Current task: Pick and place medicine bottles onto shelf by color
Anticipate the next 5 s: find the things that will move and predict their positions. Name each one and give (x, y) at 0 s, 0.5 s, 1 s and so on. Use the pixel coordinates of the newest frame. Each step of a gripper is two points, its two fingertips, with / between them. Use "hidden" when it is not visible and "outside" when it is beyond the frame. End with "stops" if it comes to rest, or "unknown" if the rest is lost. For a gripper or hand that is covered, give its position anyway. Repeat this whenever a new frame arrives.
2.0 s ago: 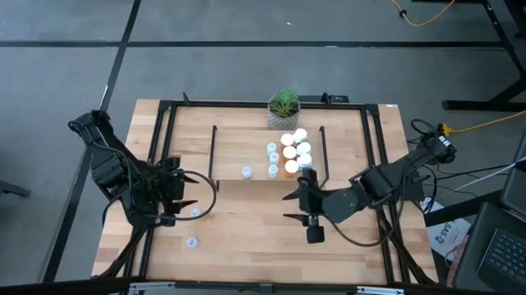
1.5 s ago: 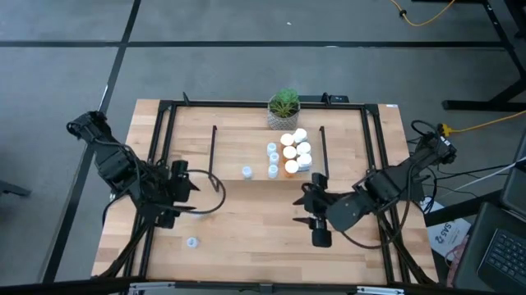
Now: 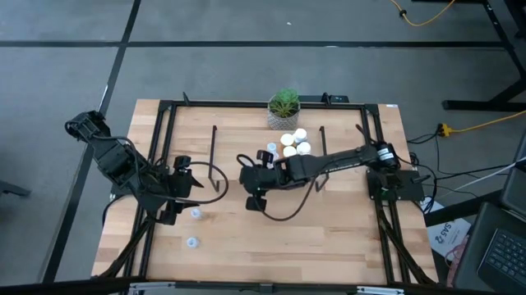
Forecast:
robot's right gripper: (246, 184)/(247, 177) (246, 168)/(248, 162) (247, 156)/(249, 150) (255, 165)/(257, 159) (279, 164)/(281, 157) (287, 149)/(288, 142) (283, 156)/(284, 149) (280, 156)/(281, 152) (281, 162)/(281, 160) (276, 161)/(276, 159) (275, 155)/(275, 153)

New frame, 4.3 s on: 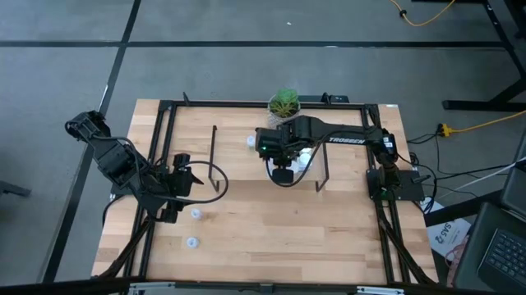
robot's right gripper: (277, 161)/(278, 159) (275, 157)/(275, 154) (277, 153)/(277, 150) (277, 152)/(277, 150) (277, 152)/(277, 150) (276, 150)/(277, 148) (276, 146)/(276, 144) (275, 175)/(275, 173) (275, 190)/(275, 188) (273, 184)/(273, 182) (272, 186)/(272, 184)

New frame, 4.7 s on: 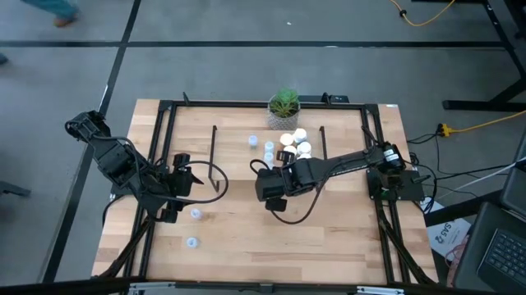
small lavender-capped bottle: (196, 214) (196, 214) (196, 214) (196, 214) (196, 214) (196, 214) (196, 214) hidden hidden (240, 175) hidden
robot's left gripper: (203, 185)/(200, 201) (203, 185)/(200, 201) (202, 187)/(199, 203) (195, 193)/(194, 208) (185, 208)/(186, 221) (188, 206)/(188, 219) (194, 207)/(195, 220) (198, 207)/(199, 220) (202, 216)/(202, 222) (239, 172)/(239, 179) (248, 150)/(250, 157)
robot's right gripper: (272, 180)/(272, 177) (281, 204)/(281, 202) (319, 195)/(319, 193) (326, 216)/(326, 214) (322, 220)/(321, 218) (319, 216)/(318, 214) (319, 216)/(318, 213) stops

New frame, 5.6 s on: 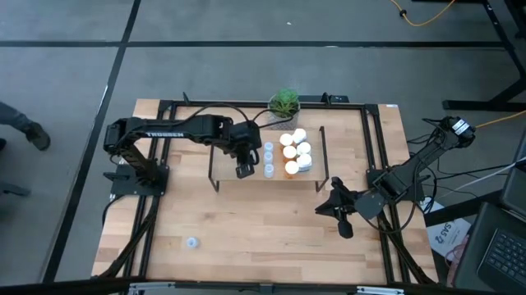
robot's left gripper: (252, 154)/(254, 161) (253, 148)/(256, 159) (241, 150)/(243, 162) (207, 200)/(206, 213) (195, 223)/(196, 236) (191, 237)/(192, 250) (189, 235)/(189, 247) (191, 236)/(191, 248) (194, 237)/(195, 249) (195, 239)/(196, 247) (229, 205)/(229, 213)

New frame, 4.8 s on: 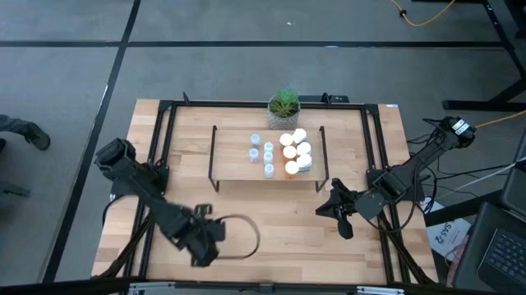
robot's left gripper: (213, 234)/(213, 242) (249, 171)/(250, 178) (253, 165)/(255, 172) (256, 165)/(257, 173) (255, 164)/(257, 174) (254, 161)/(256, 172) (249, 134)/(252, 145) (268, 118)/(272, 128) (261, 121)/(264, 131) stops

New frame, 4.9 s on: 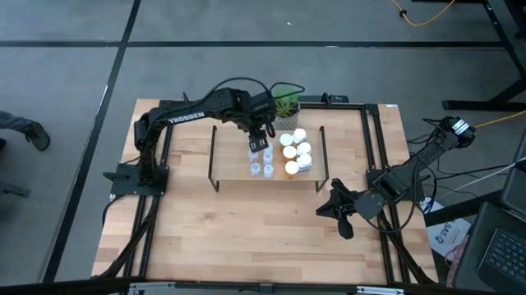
robot's left gripper: (260, 126)/(263, 136) (250, 133)/(253, 144) (213, 144)/(215, 157) (211, 176)/(211, 187) (211, 182)/(206, 194) (213, 181)/(209, 192) (216, 180)/(212, 191) (215, 185)/(210, 196) (204, 182)/(199, 194) (204, 174)/(200, 185) (206, 176)/(203, 187)
robot's right gripper: (316, 214)/(316, 212) (316, 214)/(316, 212) (317, 215)/(317, 213) (317, 215)/(317, 213) (317, 216)/(316, 213) (316, 216)/(315, 213) (314, 211)/(314, 209) (312, 190)/(312, 187) (313, 185)/(313, 182) (317, 167)/(318, 165) (319, 149)/(321, 146)

